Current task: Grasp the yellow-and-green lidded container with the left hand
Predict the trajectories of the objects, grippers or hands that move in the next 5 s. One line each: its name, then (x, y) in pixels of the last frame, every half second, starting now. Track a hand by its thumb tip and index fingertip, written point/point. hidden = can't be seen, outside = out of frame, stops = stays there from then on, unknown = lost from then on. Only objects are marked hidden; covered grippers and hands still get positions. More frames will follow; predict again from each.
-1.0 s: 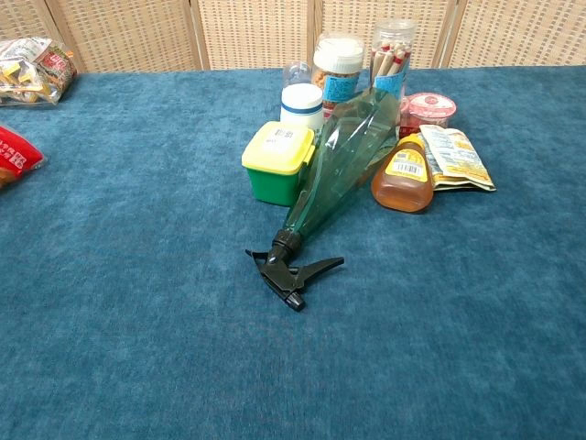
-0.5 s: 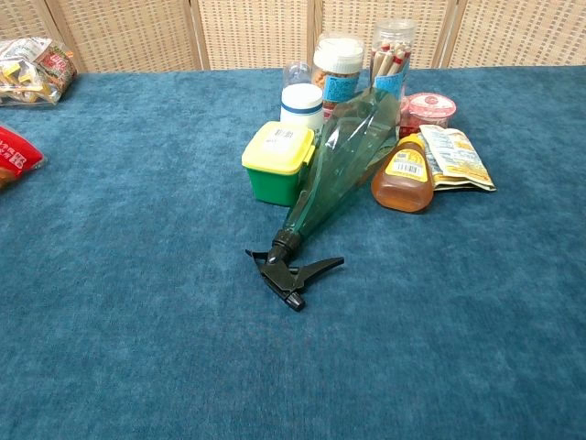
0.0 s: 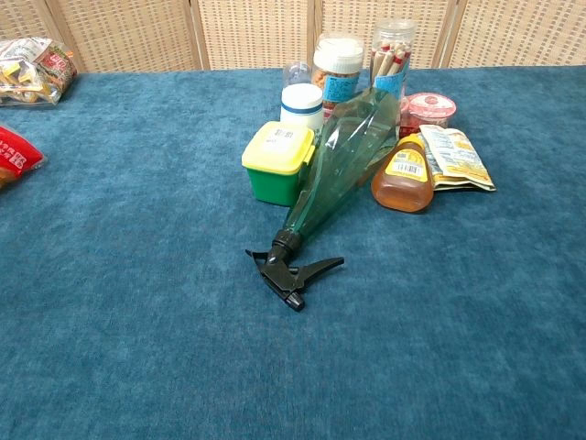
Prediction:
green container with yellow lid: (277, 162) (277, 162) (277, 162) (277, 162) (278, 162) (271, 162) (241, 160) (238, 162) (237, 163) (233, 161) (219, 154)
five-fingered robot hand: outside outside (44, 189)/(110, 113) (155, 197)/(210, 129) (212, 210)/(266, 139) (217, 226)/(273, 155) (157, 220)/(209, 150) (141, 198)/(184, 118) (176, 189)/(209, 113) (213, 188)/(235, 124) (202, 175)/(220, 115)

